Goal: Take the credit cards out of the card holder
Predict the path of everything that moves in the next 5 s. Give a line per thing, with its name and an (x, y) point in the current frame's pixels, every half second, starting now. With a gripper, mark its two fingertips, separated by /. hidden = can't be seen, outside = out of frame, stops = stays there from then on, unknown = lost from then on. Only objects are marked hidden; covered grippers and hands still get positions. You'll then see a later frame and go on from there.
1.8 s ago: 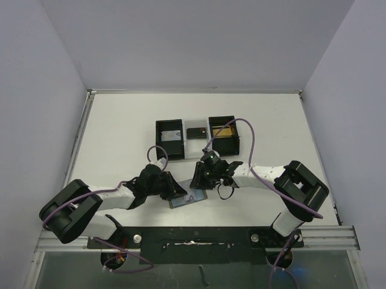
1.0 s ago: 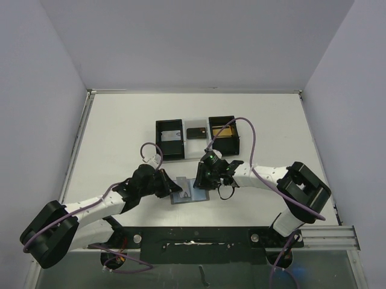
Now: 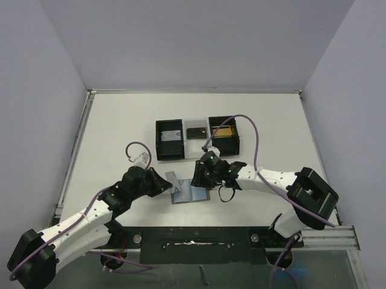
silver credit card: (173, 182) (173, 180) (176, 171) (176, 170) (176, 172) (177, 175) (177, 175) (177, 175) (178, 172) (180, 166) (186, 155)
robot's left gripper: (172, 185)/(172, 185) (172, 183)/(172, 183) (175, 174)/(175, 174) (172, 171)/(172, 171) (173, 176)/(173, 176) (174, 179)/(174, 179) (174, 177)/(174, 177) (174, 177)/(174, 177) (174, 177)/(174, 177) (159, 163)/(165, 163) (126, 152)/(142, 149)
robot's right gripper: (192, 184)/(197, 184) (191, 185)/(197, 185) (192, 169)/(205, 167) (192, 164)/(201, 162) (184, 169)/(189, 167) (180, 173)/(183, 171) (178, 174)/(178, 173) (177, 175)/(177, 174) (176, 175)/(176, 175) (180, 166)/(180, 166) (185, 154)/(185, 154)

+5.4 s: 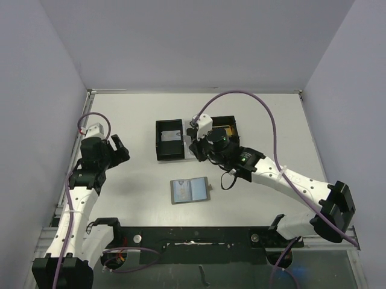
silver credit card: (189, 146) hidden hidden hidden hidden hidden hidden hidden (173, 135) stops
robot's left gripper: (111, 157)/(127, 150) (111, 154)/(127, 148) (110, 154)/(126, 148) (110, 154)/(126, 148) (110, 154)/(126, 148) (112, 155)/(128, 149) (115, 155)/(131, 150) (117, 154)/(133, 150) (120, 154)/(135, 150) (124, 155)/(138, 152) (154, 165)/(163, 162)
robot's right gripper: (190, 146)/(190, 146) (177, 141)/(177, 141) (171, 135)/(171, 135) (171, 130)/(171, 130) (172, 132)/(172, 131) (172, 134)/(172, 126) (172, 140)/(173, 125) (171, 135)/(175, 119) (185, 121)/(204, 106) (197, 147)/(214, 142) (185, 175)/(198, 177)

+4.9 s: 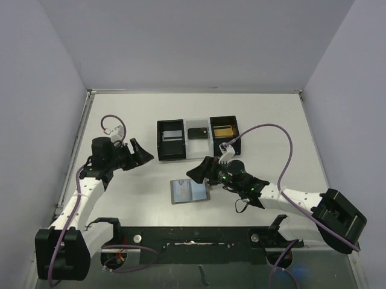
robot's left gripper: (142, 160)/(153, 157) (162, 172)/(171, 168) (167, 184)/(174, 181) (171, 187)/(176, 184) (176, 187)/(179, 186) (178, 189)/(179, 189) stops
robot's right gripper: (188, 172)/(201, 173) (181, 180)/(191, 182) (183, 186)/(192, 189) (186, 188)/(192, 190) (188, 189)/(192, 190) (189, 189)/(191, 190) (189, 189)/(189, 189) (190, 189)/(190, 189) (192, 189)/(192, 189) stops

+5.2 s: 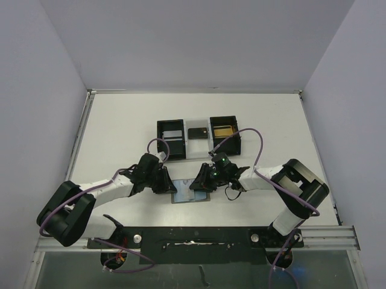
silver credit card: (188, 190) (188, 190) (189, 189) (190, 189) (190, 188) (189, 188) (189, 188) (190, 188) (189, 189) (192, 186) (195, 179)
robot's left gripper: (176, 191)/(177, 191) (175, 191)/(176, 191) (186, 182)/(188, 181) (186, 191)/(186, 191) (184, 191)/(184, 191) (184, 191)/(184, 191) (183, 191)/(183, 191) (183, 192)/(183, 192) (183, 192)/(183, 192) (183, 192)/(183, 192) (177, 189)/(179, 188)
robot's right gripper: (190, 187)/(193, 188) (193, 188)/(193, 188) (194, 187)/(194, 187) (193, 186)/(195, 187) (192, 186)/(194, 187) (191, 185)/(192, 186) (191, 186)/(191, 186) (191, 187)/(192, 188) (189, 186)/(191, 187) (193, 185)/(193, 185) (198, 175)/(198, 175)

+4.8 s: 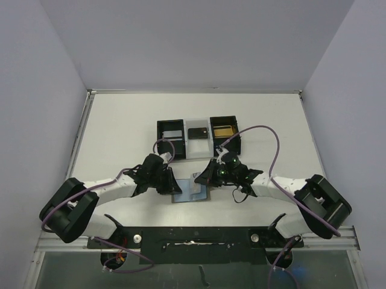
silver credit card: (195, 183) (195, 175) (199, 168) (208, 153) (196, 136) hidden hidden hidden hidden hidden hidden
robot's left gripper: (181, 192)/(181, 192) (171, 179)/(177, 178) (144, 160)/(158, 158) (114, 154)/(131, 149) (113, 154)/(130, 149) (108, 156)/(126, 150) (107, 156)/(125, 150) (107, 156)/(125, 150) (110, 157)/(128, 151) stops
robot's right gripper: (195, 181)/(195, 181) (197, 172)/(197, 172) (196, 169)/(196, 169) (209, 154)/(209, 154) (198, 136)/(198, 136) (173, 137)/(173, 137) (167, 134)/(167, 134) (171, 132)/(171, 132) (172, 134)/(172, 134) (174, 134)/(174, 132) (172, 138)/(173, 126)

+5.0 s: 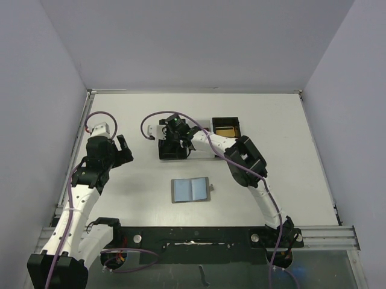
robot's left gripper: (112, 157)/(130, 152) (113, 158)/(131, 152) (114, 158)/(132, 153) (116, 160)/(133, 154) (116, 160)/(133, 155) (116, 160)/(133, 155) (117, 160)/(133, 155) (118, 161)/(134, 156) stops
robot's right gripper: (172, 138)/(173, 126) (170, 133)/(173, 118) (183, 119)/(202, 107) (185, 161)/(203, 159) (177, 181)/(193, 180) (174, 186)/(191, 184) (178, 185)/(190, 184) (178, 185)/(189, 184) (183, 182)/(192, 181) (191, 183)/(196, 182) (200, 186)/(206, 186)

